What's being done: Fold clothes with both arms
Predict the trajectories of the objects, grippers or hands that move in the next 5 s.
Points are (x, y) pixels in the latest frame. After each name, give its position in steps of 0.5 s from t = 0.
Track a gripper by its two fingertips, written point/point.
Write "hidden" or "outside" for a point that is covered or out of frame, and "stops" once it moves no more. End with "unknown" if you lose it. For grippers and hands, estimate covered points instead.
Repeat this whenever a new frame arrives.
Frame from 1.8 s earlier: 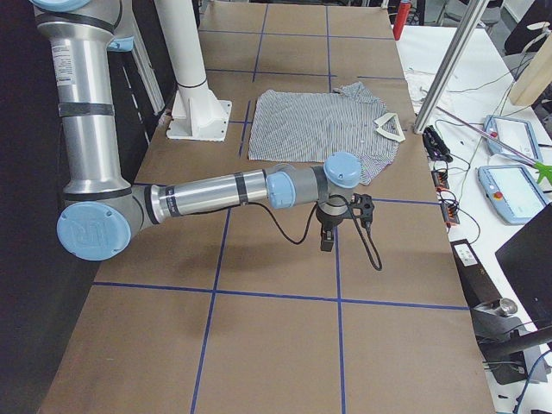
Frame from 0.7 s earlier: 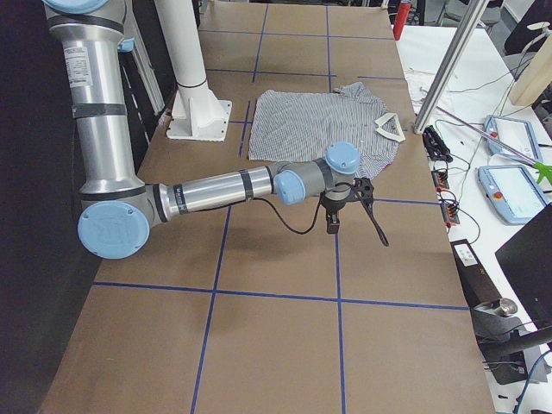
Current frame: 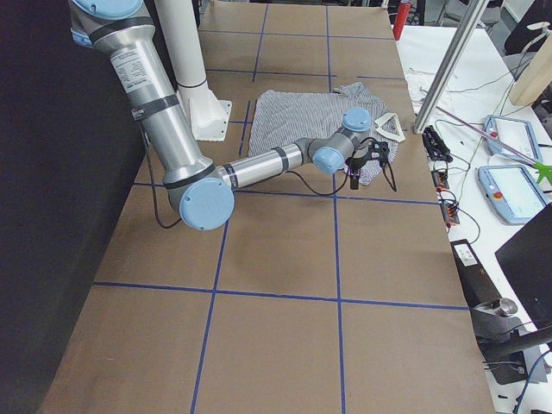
robot's left gripper: outside/(318, 3) outside/(317, 3) outside/(317, 3) outside/(316, 3) outside/(316, 3) outside/(316, 3) outside/(316, 3) (324, 4)/(316, 6) (337, 17)/(333, 20) (356, 44)/(355, 51) (361, 68)/(362, 75)
robot's right gripper: (361, 169)/(359, 188) (372, 174)/(368, 190) (367, 176)/(363, 191) (368, 176)/(366, 188) (368, 178)/(368, 179) (362, 153)/(362, 153) (365, 140)/(365, 141) (368, 137)/(367, 145) (359, 136)/(357, 153) (357, 141)/(353, 159) (349, 150)/(345, 169)

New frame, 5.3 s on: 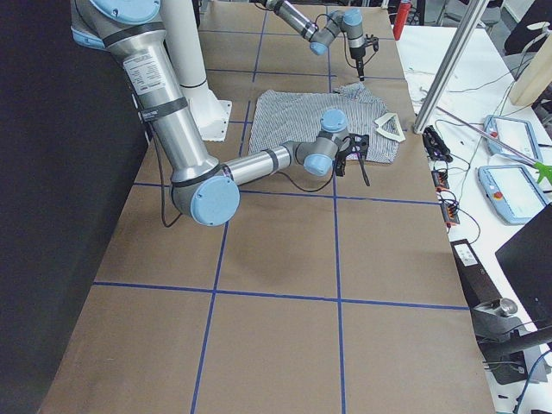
robot's left gripper: (362, 76)/(362, 82) (360, 80)/(361, 86) (360, 83)/(360, 86) (360, 83)/(360, 84) (357, 96)/(357, 96) (363, 102)/(363, 102) (365, 102)/(365, 102) (358, 94)/(359, 99) (341, 86)/(341, 90) (338, 86)/(338, 91) (335, 89)/(335, 93)
robot's right gripper: (346, 153)/(343, 173) (346, 152)/(343, 172) (347, 150)/(343, 170) (347, 149)/(344, 169) (347, 150)/(344, 170) (346, 150)/(343, 170) (345, 148)/(343, 168) (332, 133)/(328, 153) (298, 124)/(290, 141) (276, 134)/(266, 148) (263, 142)/(252, 153)

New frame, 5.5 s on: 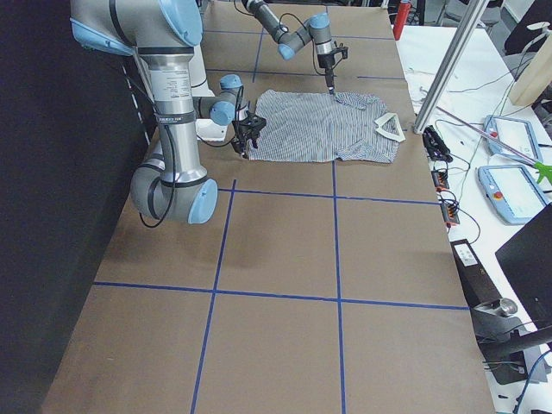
robot's left gripper: (333, 91)/(333, 95) (333, 91)/(332, 96) (333, 91)/(332, 96) (320, 88)/(320, 91) (283, 84)/(284, 88) (270, 89)/(272, 94) (267, 92)/(268, 97) (266, 96)/(266, 96) (257, 89)/(257, 89) (253, 78)/(253, 78) (301, 80)/(301, 80)
robot's right gripper: (256, 149)/(246, 158) (255, 152)/(246, 160) (253, 156)/(250, 158) (252, 152)/(252, 152) (252, 149)/(252, 149) (252, 149)/(252, 149) (252, 149)/(252, 149) (252, 148)/(252, 148) (244, 141)/(244, 141) (253, 129)/(253, 129) (298, 131)/(298, 131)

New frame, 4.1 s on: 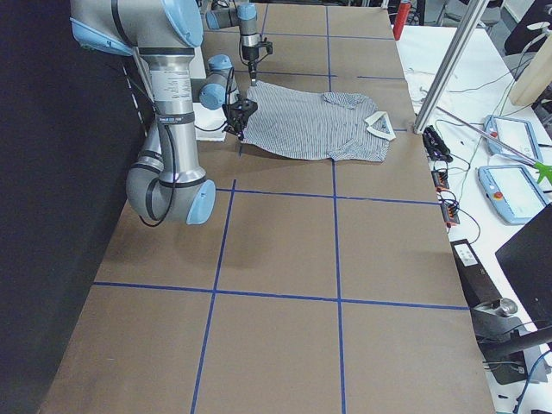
striped polo shirt: (314, 123) (322, 125) (329, 126) (335, 127) (337, 126) stops
robot's left gripper: (251, 84)/(251, 84) (263, 78)/(263, 79) (314, 80)/(314, 80) (345, 86)/(345, 87) (352, 89)/(352, 89) (352, 90)/(352, 90) (353, 89)/(354, 93) (349, 84)/(350, 89) stops
robot's right gripper: (241, 138)/(241, 138) (265, 127)/(265, 127) (311, 135)/(311, 135) (347, 144)/(347, 144) (361, 149)/(361, 149) (364, 152)/(364, 152) (368, 146)/(364, 152) (343, 146)/(335, 158) (323, 146)/(313, 158) (317, 148)/(309, 158) (313, 151)/(308, 157)

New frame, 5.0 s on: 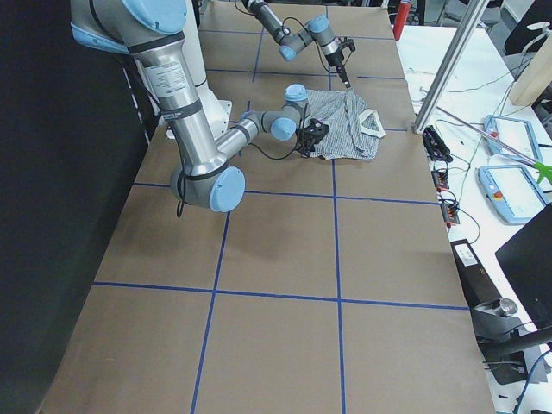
striped polo shirt: (340, 125) (317, 132) (294, 139) (277, 145) (273, 146) (273, 146) (273, 146) (281, 141) (296, 131) (312, 120) (320, 116)
robot's left gripper: (348, 84)/(349, 88) (348, 84)/(349, 88) (343, 81)/(344, 85) (316, 81)/(318, 82) (285, 93)/(287, 96) (276, 101)/(277, 105) (276, 102)/(277, 105) (278, 103)/(278, 103) (304, 93)/(304, 93) (355, 90)/(355, 90) (367, 82)/(367, 84)
robot's right gripper: (313, 151)/(308, 157) (291, 152)/(291, 152) (236, 146)/(236, 147) (227, 144)/(221, 151) (271, 134)/(258, 150) (280, 135)/(267, 152) (281, 136)/(267, 153) (281, 137)/(267, 153) (282, 134)/(269, 150) (284, 132)/(270, 149) (291, 125)/(279, 142)

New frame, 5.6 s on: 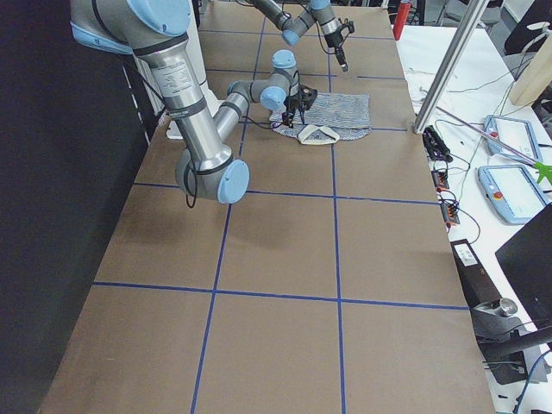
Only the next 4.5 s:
robot's right gripper: (301, 112)/(292, 127) (290, 108)/(287, 121) (281, 112)/(282, 123) (281, 118)/(282, 128) (276, 136)/(278, 145) (282, 127)/(285, 136) (291, 116)/(293, 126) (289, 119)/(291, 128) (289, 125)/(292, 134) (287, 141)/(290, 151)

